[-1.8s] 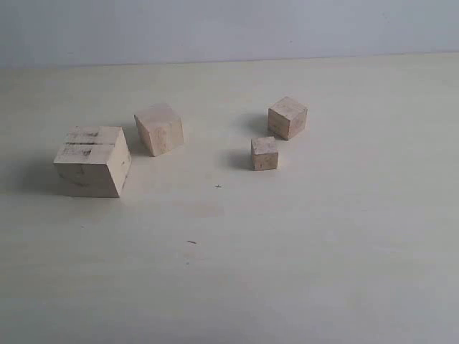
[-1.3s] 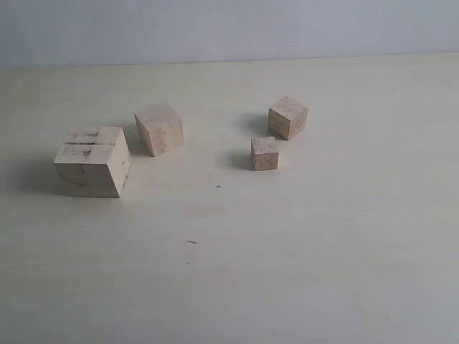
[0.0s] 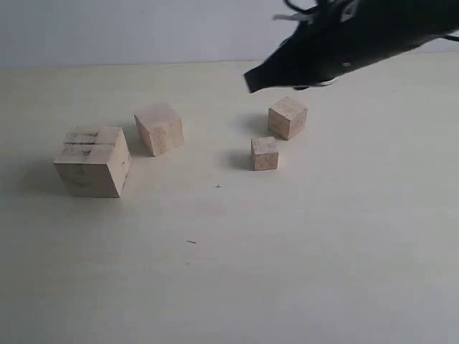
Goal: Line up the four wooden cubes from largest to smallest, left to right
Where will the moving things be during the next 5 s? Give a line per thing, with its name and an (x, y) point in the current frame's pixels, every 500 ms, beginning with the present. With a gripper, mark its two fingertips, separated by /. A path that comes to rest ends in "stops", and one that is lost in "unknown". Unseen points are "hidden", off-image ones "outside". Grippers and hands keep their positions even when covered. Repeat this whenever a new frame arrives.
largest wooden cube: (93, 162) (93, 162) (93, 163) (94, 162) (95, 158) (95, 150) (104, 148) (136, 186) (131, 187) (125, 187) (120, 187)
robot's right gripper: (271, 79)/(271, 79) (125, 120)/(147, 107) (74, 172)/(111, 123) (81, 171)/(99, 128) (90, 170)/(103, 111) (96, 190)/(107, 134) (76, 116)/(91, 63) (118, 203)/(133, 154) (105, 218)/(114, 168) (125, 209)/(139, 163) (124, 210)/(137, 158)

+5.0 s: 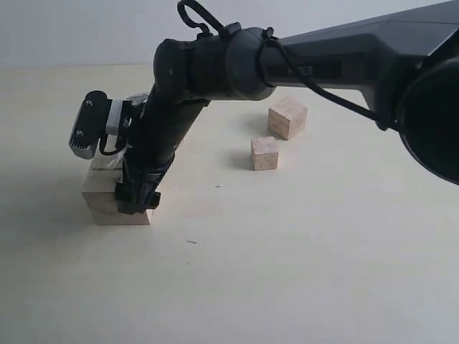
second-largest wooden cube: hidden hidden (159, 130) (171, 104) (190, 61) (209, 17) (210, 75) (193, 155) (178, 192) (172, 190) (170, 187)
robot's right gripper: (124, 210)/(137, 158) (116, 149)/(132, 83) (167, 3)/outside (141, 106)/(191, 79) (149, 132)/(179, 112) (176, 44)/(208, 13) (216, 64)/(234, 20) (194, 185)/(197, 146) (184, 210)/(184, 171) (178, 206)/(177, 166) (176, 204)/(175, 164)

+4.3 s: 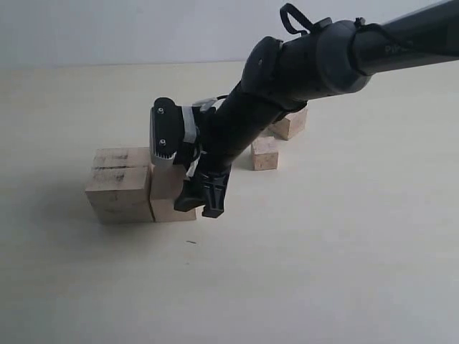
second-smallest wooden cube: (288, 118) (288, 118) (288, 118) (288, 118) (288, 118) (288, 118) (288, 118) (289, 108) (253, 132) (231, 166) (217, 182)
robot's right gripper: (180, 208)/(178, 169) (176, 204)/(175, 164) (175, 202)/(175, 162) (172, 204)/(173, 160) (174, 54)/outside (284, 57)/(327, 41) (272, 106)/(314, 90) (279, 122)/(306, 109) (265, 109)/(277, 77) (232, 186)/(234, 154) (222, 197)/(226, 166)

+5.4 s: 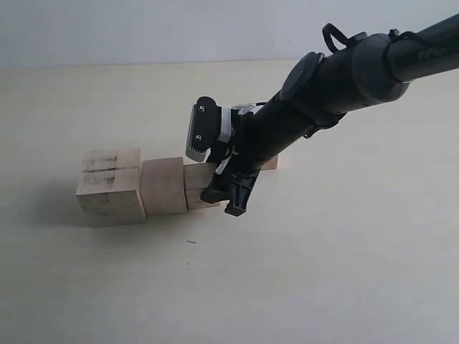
smallest wooden cube: (265, 153) (265, 153) (265, 153) (265, 153) (266, 148) (266, 144) (264, 149) (256, 167) (247, 184) (238, 183) (232, 185)
robot's right gripper: (207, 204)/(211, 171) (207, 203)/(211, 170) (208, 220)/(213, 170) (211, 43)/outside (247, 126)/(293, 111) (256, 161)/(288, 148) (277, 114)/(298, 98) (263, 182)/(263, 157) (256, 200)/(253, 175) (246, 199)/(242, 174) (240, 203)/(235, 177)

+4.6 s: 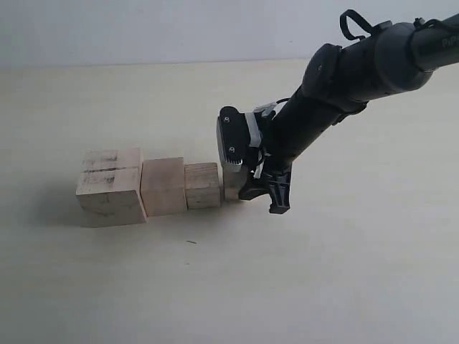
robot's right gripper: (245, 200)/(241, 175) (240, 203)/(235, 177) (240, 214)/(234, 171) outside (418, 193)/(422, 192) (432, 209)/(435, 208) outside outside stops

